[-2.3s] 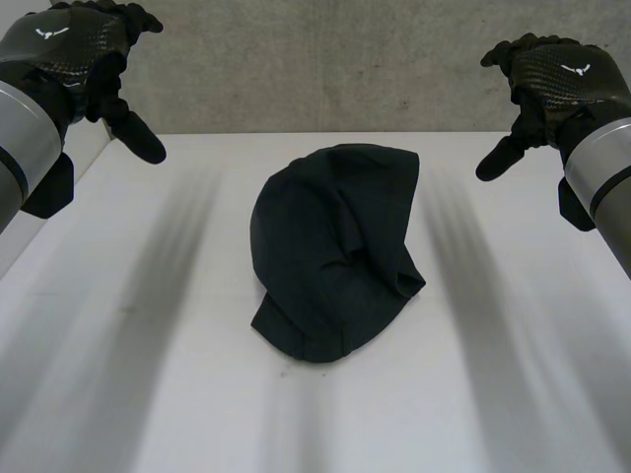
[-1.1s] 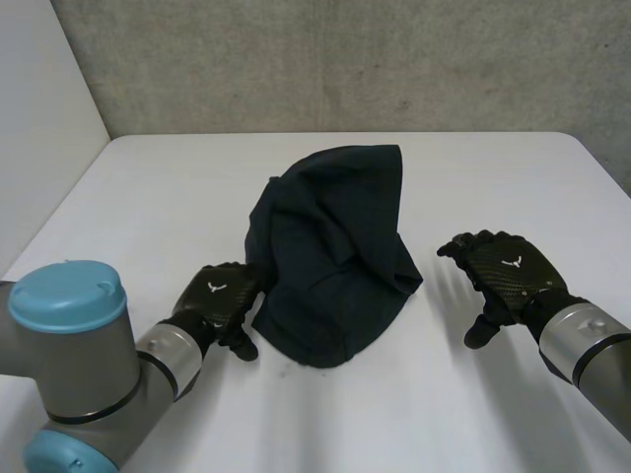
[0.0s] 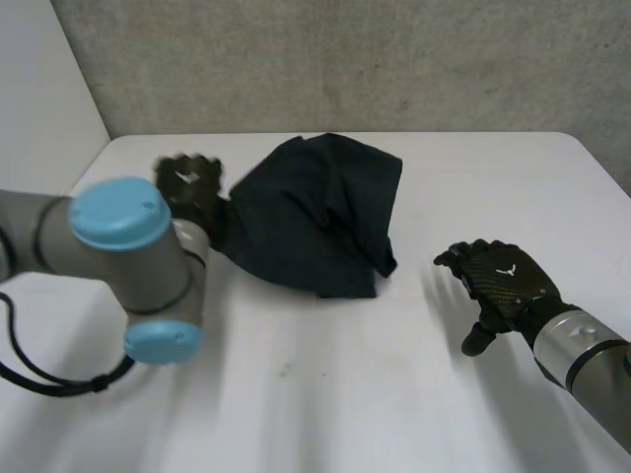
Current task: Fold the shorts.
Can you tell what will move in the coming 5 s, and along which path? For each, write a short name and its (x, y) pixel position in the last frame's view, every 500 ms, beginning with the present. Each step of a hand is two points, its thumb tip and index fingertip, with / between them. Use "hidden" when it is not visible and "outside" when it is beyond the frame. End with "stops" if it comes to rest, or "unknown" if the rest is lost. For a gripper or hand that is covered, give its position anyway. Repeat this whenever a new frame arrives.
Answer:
dark shorts: (315, 217) (315, 195) (337, 226) (352, 222) (356, 167) (345, 123) (309, 154) (328, 233) (340, 281) (340, 281) (339, 265)
left robot hand: (226, 217)/(220, 187) (355, 133)/(367, 87) (293, 212)/(309, 136) (244, 220)/(261, 138) (214, 121)/(224, 70) (189, 41)/(195, 16) outside outside (225, 179)/(242, 91) (226, 406)/(256, 321) (233, 402)/(256, 326)
right robot hand: (468, 350)/(436, 261) (462, 352)/(432, 263) (482, 309)/(468, 218) (497, 240)/(490, 159) (506, 131)/(493, 79) (513, 44)/(496, 15) outside outside (454, 212)/(421, 132) (492, 343)/(450, 271) (489, 336)/(450, 274)

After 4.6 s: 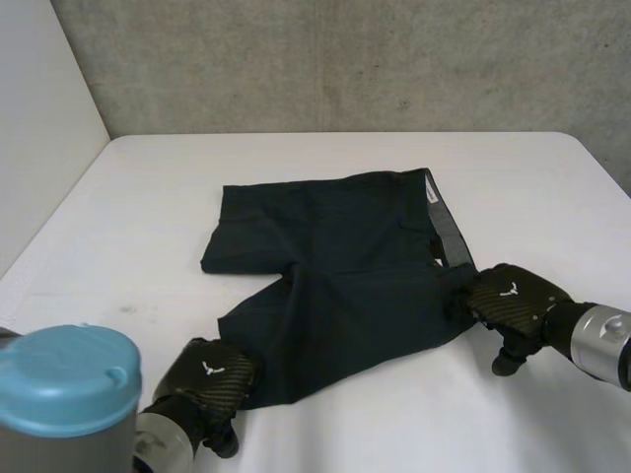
dark shorts: (340, 281) (338, 261) (337, 258) (339, 291) (340, 304) (340, 286) (338, 283) stops
left robot hand: (227, 451)/(259, 367) (235, 389)/(255, 316) (245, 359)/(258, 323) (204, 341)/(219, 297) (193, 306)/(208, 263) (228, 244)/(238, 217) (216, 251)/(232, 207) (195, 297)/(216, 242) (178, 331)/(200, 289) (188, 294)/(207, 248) (213, 286)/(229, 239)
right robot hand: (500, 370)/(456, 299) (486, 328)/(449, 268) (480, 300)/(447, 270) (497, 304)/(464, 268) (492, 291)/(462, 253) (454, 250)/(431, 220) (448, 250)/(422, 203) (448, 287)/(422, 222) (445, 311)/(428, 245) (450, 306)/(432, 240) (452, 306)/(433, 239)

